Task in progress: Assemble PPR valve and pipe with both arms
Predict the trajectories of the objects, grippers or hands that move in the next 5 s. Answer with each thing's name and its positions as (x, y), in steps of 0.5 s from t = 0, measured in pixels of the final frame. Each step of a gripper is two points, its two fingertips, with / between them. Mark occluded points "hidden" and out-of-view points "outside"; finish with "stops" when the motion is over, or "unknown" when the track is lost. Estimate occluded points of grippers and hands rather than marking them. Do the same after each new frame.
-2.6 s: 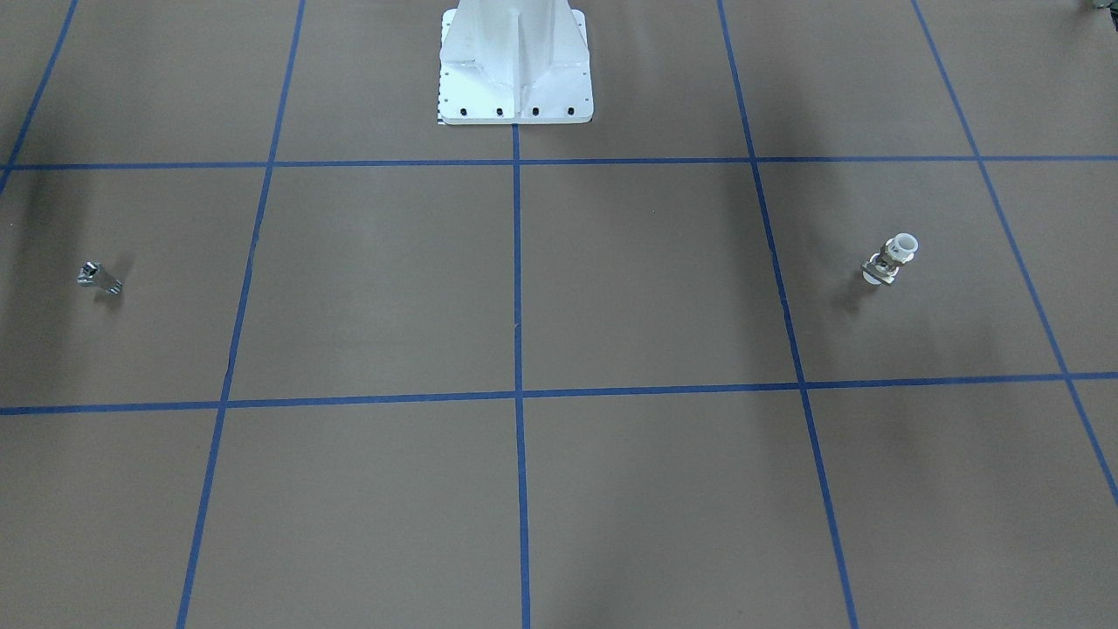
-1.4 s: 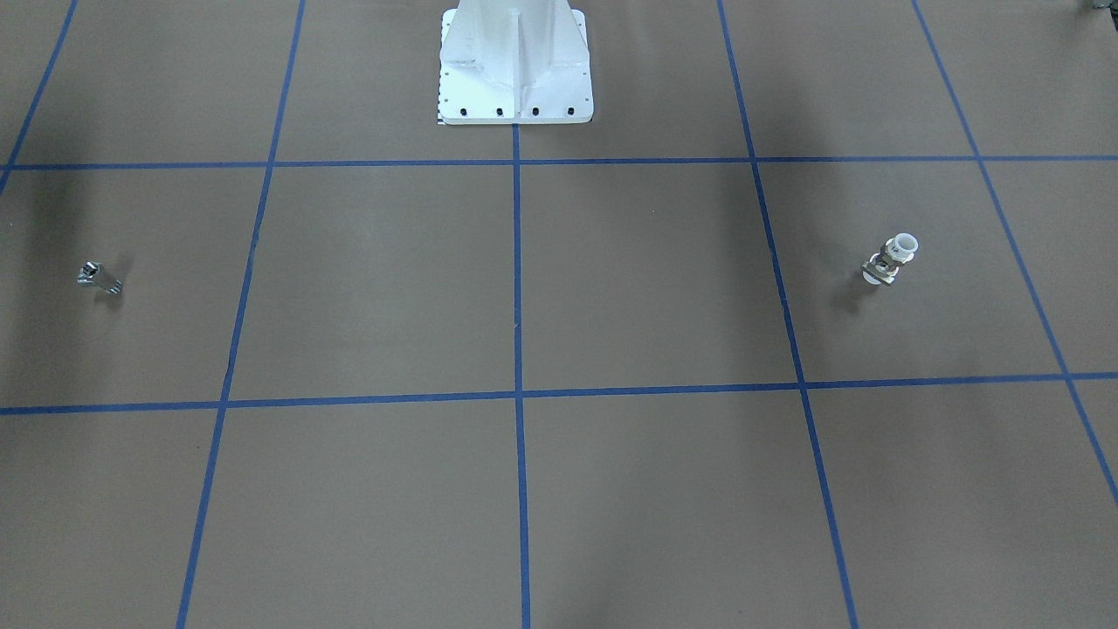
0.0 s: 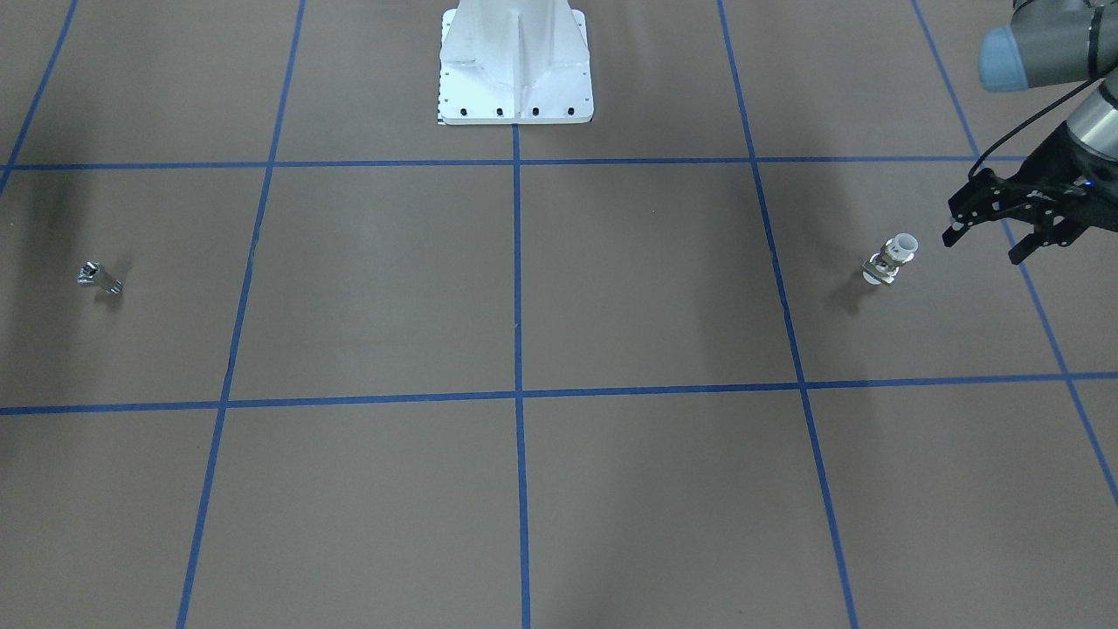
white PPR valve: (889, 260) (889, 260) (889, 260) (865, 267) (842, 274) (794, 283) (630, 302) (530, 313) (512, 314) stops
robot's left gripper: (1011, 261)/(948, 244) (937, 268)/(877, 256) (924, 266)/(866, 255) (909, 264)/(878, 259) (896, 262)/(868, 257) (817, 281)/(787, 279) (624, 297)/(594, 301) (547, 314)/(518, 320) (533, 313)/(503, 319) (540, 306)/(482, 315) (569, 299)/(502, 306)

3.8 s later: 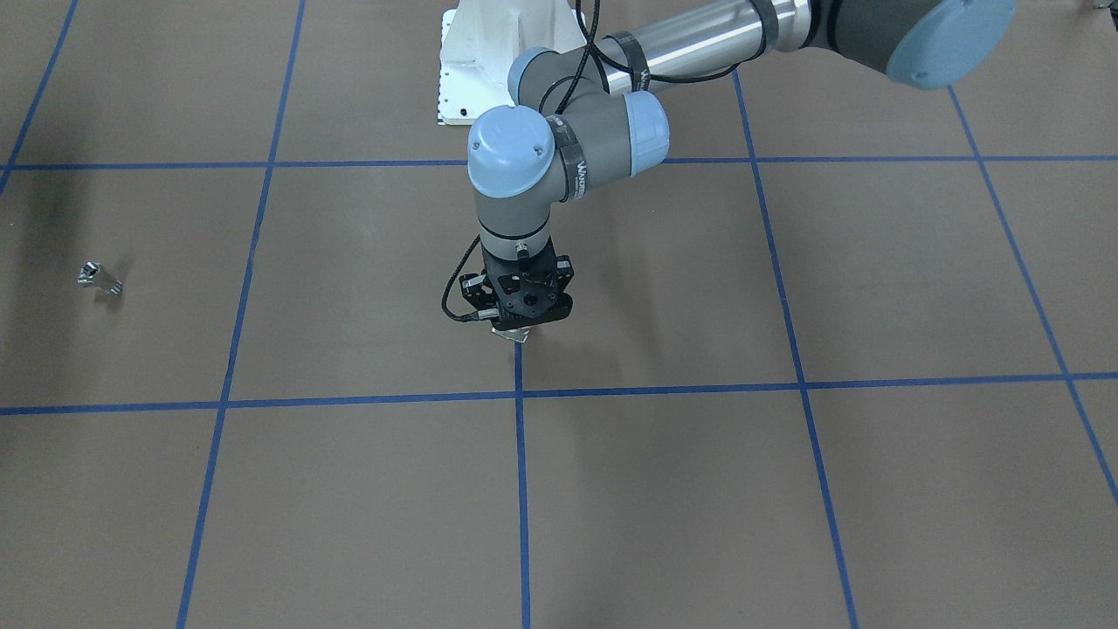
robot's left gripper: (535, 314)/(505, 320) (535, 311)/(494, 317) (550, 306)/(485, 313) (668, 275)/(596, 273) (954, 262)/(872, 246) outside outside outside outside stops
robot's right gripper: outside outside outside outside outside outside (70, 230)/outside (98, 243)/(32, 251) (118, 267)/(62, 276) (110, 273)/(74, 279) (113, 272)/(77, 278)

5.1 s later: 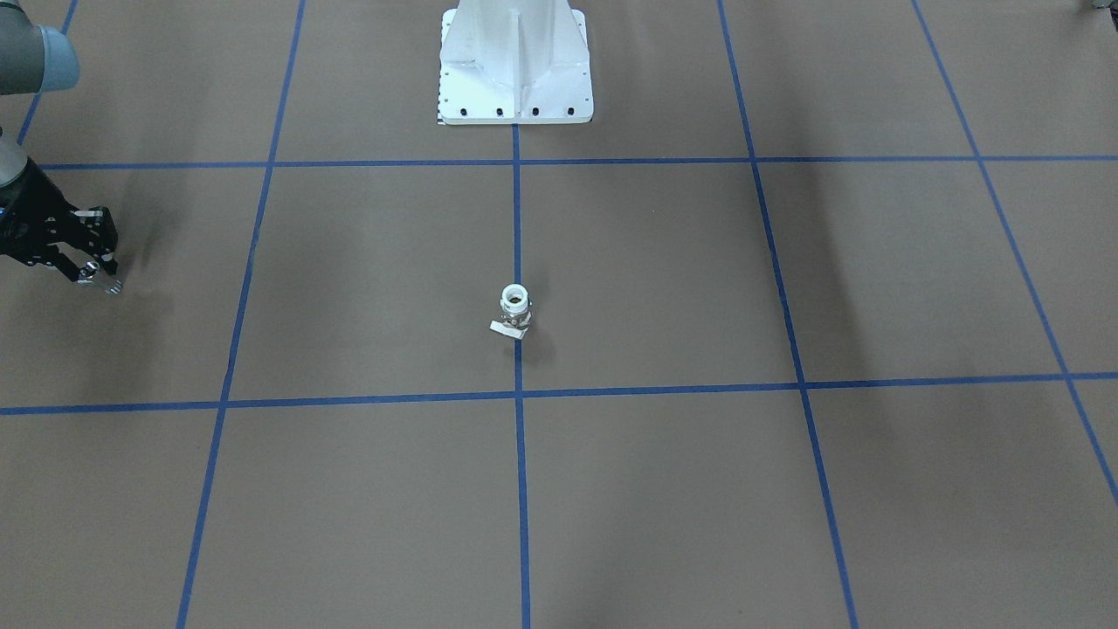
small chrome pipe fitting: (100, 278) (110, 279) (120, 281) (200, 277) (306, 271) (407, 267) (477, 273) (500, 277) (506, 280) stops
robot's right gripper: (113, 272)/(78, 278) (107, 274)/(88, 277) (120, 277)/(100, 281) (169, 275)/(148, 279) (293, 264)/(271, 266) (423, 263)/(402, 262) (495, 269)/(475, 267) (525, 275)/(505, 272) (523, 279)/(504, 275) stops

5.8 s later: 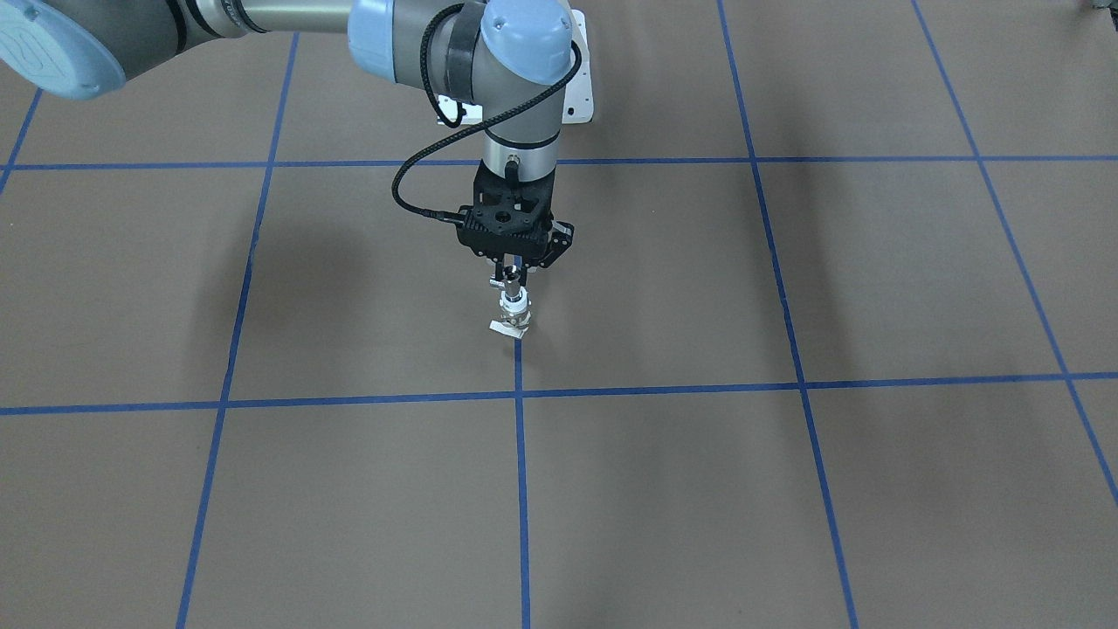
robot's right gripper: (521, 283)/(502, 280) (520, 286)/(500, 282) (525, 289)/(493, 283) (543, 288)/(474, 277) (485, 329)/(405, 321) (247, 398)/(147, 407) (13, 397)/outside outside outside outside outside

